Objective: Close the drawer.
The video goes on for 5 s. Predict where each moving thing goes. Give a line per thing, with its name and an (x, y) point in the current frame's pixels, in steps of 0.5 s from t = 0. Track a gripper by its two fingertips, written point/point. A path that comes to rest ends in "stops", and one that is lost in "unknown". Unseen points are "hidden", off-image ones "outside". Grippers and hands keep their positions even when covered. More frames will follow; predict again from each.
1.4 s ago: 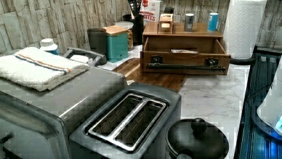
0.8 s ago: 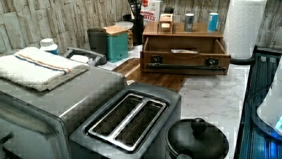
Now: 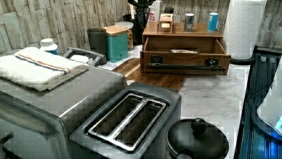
black robot gripper: (142, 28)/(144, 27) (143, 30)/(145, 30) (144, 33)/(147, 33) (143, 38)/(146, 38) (143, 42)/(145, 42) (145, 52)/(147, 52) (150, 64)/(151, 65) (164, 74)/(165, 76) (175, 75)/(175, 76) (173, 68)/(174, 70) (171, 62)/(171, 64)

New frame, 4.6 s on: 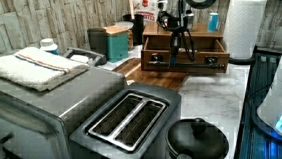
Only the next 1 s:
wooden drawer with black handle: (185, 55) (184, 52) (182, 49)
black robot gripper: (172, 66)/(172, 68) (171, 61)/(171, 62) (170, 55)/(170, 57)

